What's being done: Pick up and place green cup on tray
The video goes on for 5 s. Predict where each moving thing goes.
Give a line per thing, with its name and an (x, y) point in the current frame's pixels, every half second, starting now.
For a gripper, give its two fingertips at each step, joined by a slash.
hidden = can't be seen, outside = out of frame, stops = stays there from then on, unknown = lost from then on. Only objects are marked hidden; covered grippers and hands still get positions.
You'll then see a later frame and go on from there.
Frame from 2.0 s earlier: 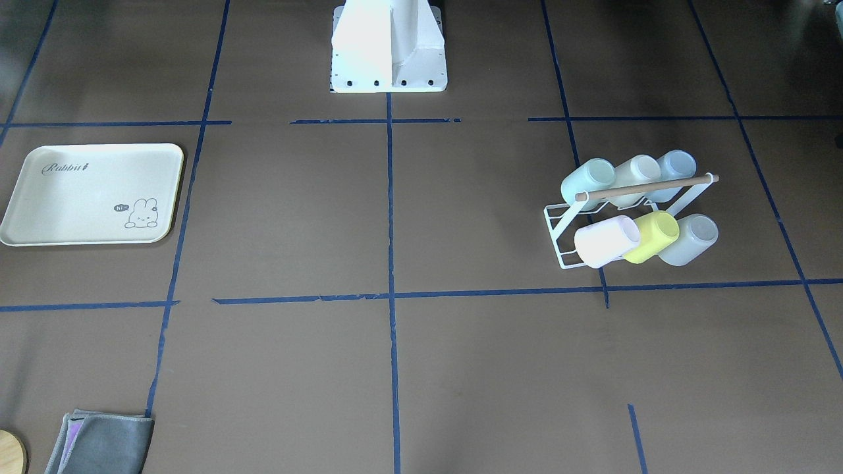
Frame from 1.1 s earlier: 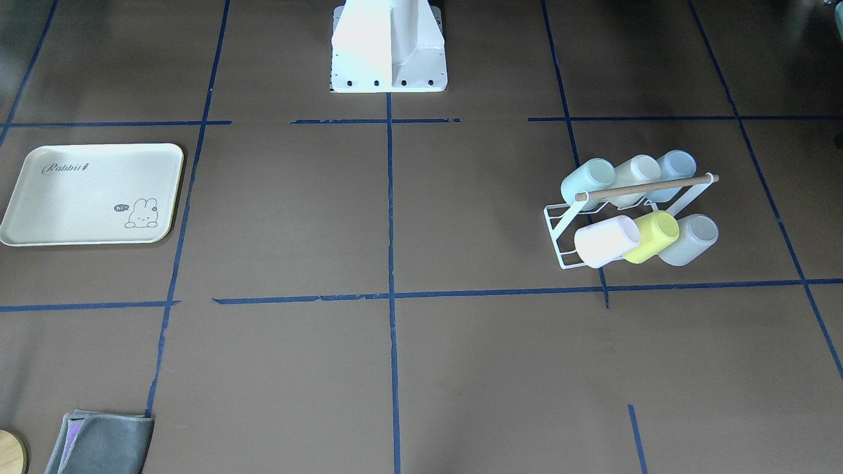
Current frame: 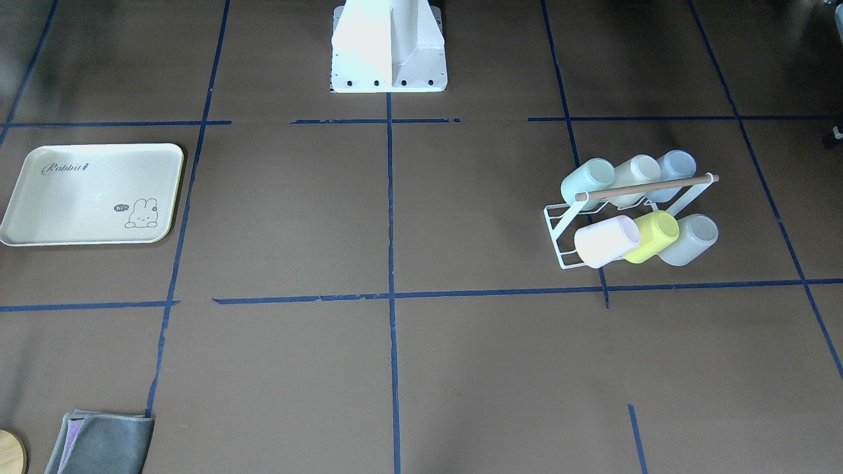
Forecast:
white rabbit tray: (92, 194) (92, 194) (92, 194) (92, 194) (92, 194) (92, 194) (96, 194) (103, 195) (110, 196) (156, 196) (239, 195)
robot's right gripper: outside outside (12, 179)/outside (19, 185)/outside (26, 193)/outside (31, 192)/outside (29, 192)/outside (24, 192)/(8, 191) (26, 193)/(22, 193) (61, 183)/(59, 184) (146, 185)/(144, 186)

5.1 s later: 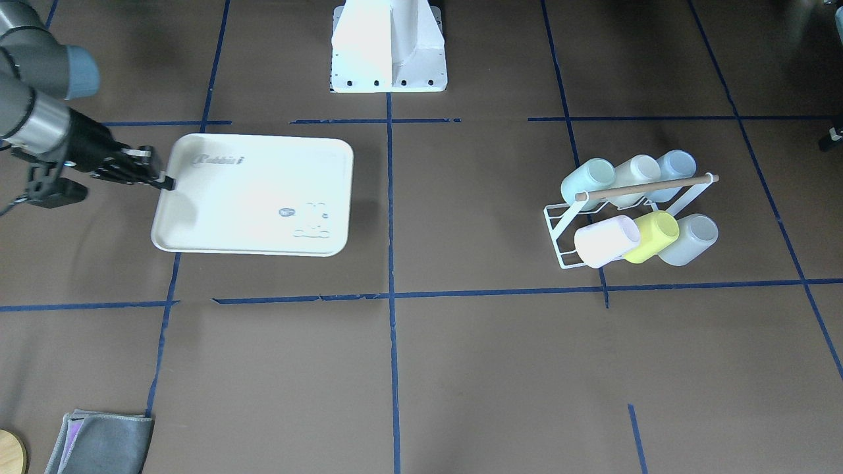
white rabbit tray: (254, 195) (339, 198) (379, 197) (384, 195) stops
robot's left gripper: outside/(820, 147) outside/(821, 151) outside/(821, 151) outside/(820, 153) outside/(812, 155) outside/(805, 158) (828, 192)/(772, 161) (741, 179)/(683, 145) (639, 158)/(602, 130) (581, 134)/(579, 116) (573, 145)/(592, 128)
robot's right gripper: (169, 186)/(167, 186) (278, 184)/(275, 184) (309, 184)/(307, 184) (309, 185)/(307, 185) (309, 187)/(305, 188) (310, 192)/(282, 197) (274, 189)/(233, 196) (235, 196)/(194, 201) (186, 208)/(144, 210) (153, 212)/(110, 214) (132, 213)/(89, 213)

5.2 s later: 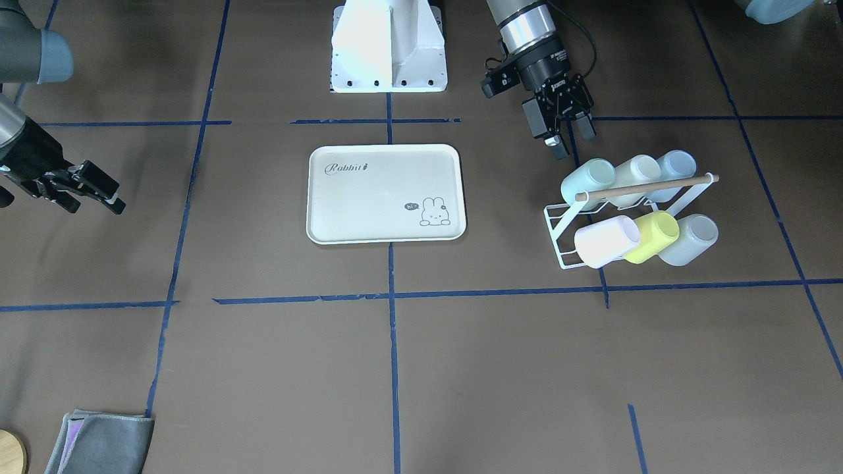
mint green cup: (587, 182) (587, 182) (587, 182) (587, 182) (587, 182) (587, 182) (587, 181) (587, 180) (588, 175) (588, 164) (583, 146)
robot's left gripper: (567, 158)/(591, 140) (561, 169)/(592, 148) (560, 178)/(592, 155) (570, 189)/(600, 165) (579, 196)/(608, 171) (581, 201)/(609, 175) (582, 201)/(609, 177) (584, 201)/(608, 180) (583, 197)/(603, 180) (585, 186)/(605, 170) (585, 161)/(603, 149)

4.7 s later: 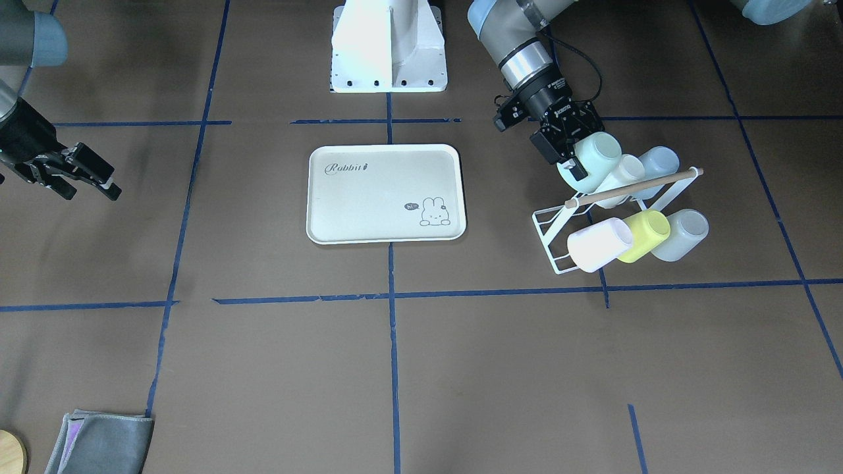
mint green cup: (589, 161) (580, 138) (539, 130) (487, 138) (448, 153) (408, 167) (390, 175) (384, 178) (378, 181) stops
robot's left gripper: (586, 180)/(605, 165) (582, 152)/(600, 142) (551, 141)/(550, 139) (488, 152)/(467, 149) (451, 176)/(423, 168) (418, 190)/(389, 178) (407, 194)/(378, 179) (400, 198)/(372, 183) (388, 200)/(362, 185) stops
robot's right gripper: (116, 196)/(74, 196) (117, 196)/(75, 196) (117, 197)/(75, 196) (117, 197)/(74, 197) (106, 197)/(64, 196) (56, 195)/(14, 195) (44, 197)/(0, 197) (44, 199)/(0, 198) stops

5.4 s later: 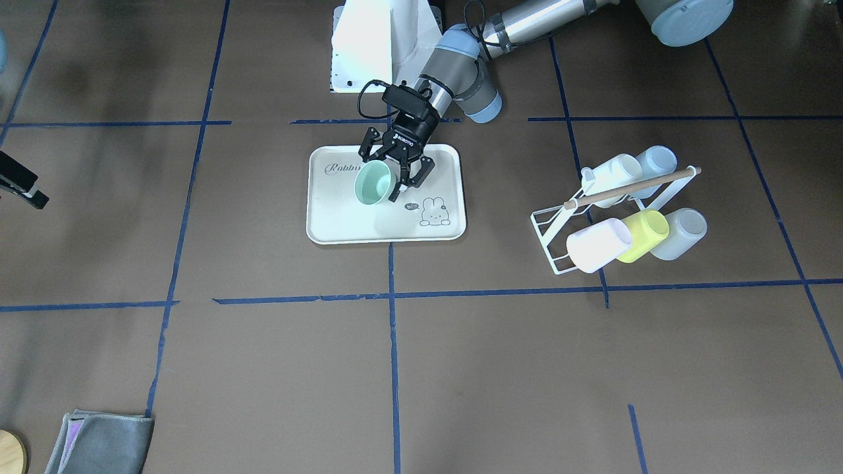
robot's left gripper: (389, 201)/(361, 185) (392, 202)/(362, 185) (395, 201)/(362, 183) (393, 189)/(354, 166) (379, 143)/(336, 119) (418, 153)/(363, 134) (500, 213)/(437, 201) (616, 255)/(549, 247) (748, 233)/(688, 227) outside/(815, 183) outside
robot's right gripper: (43, 204)/outside (43, 204)/outside (44, 204)/outside (44, 203)/(0, 202) (41, 203)/outside outside outside outside outside outside outside

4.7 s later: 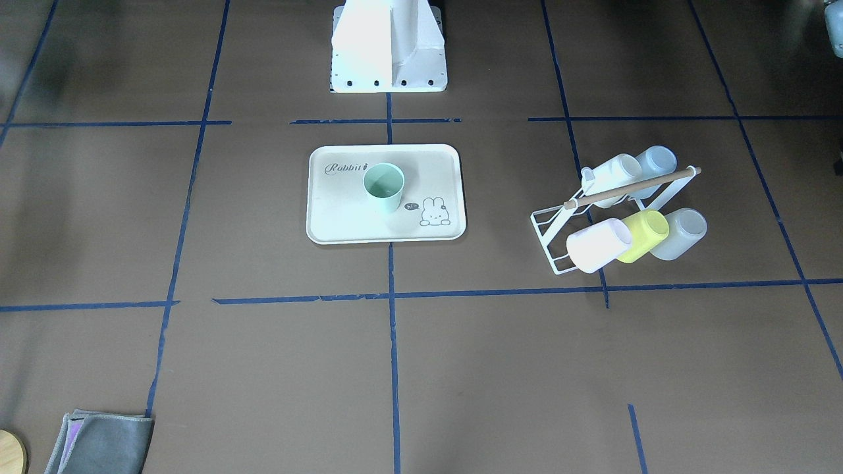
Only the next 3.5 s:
robot's left gripper: outside/(836, 172) outside outside outside outside stops

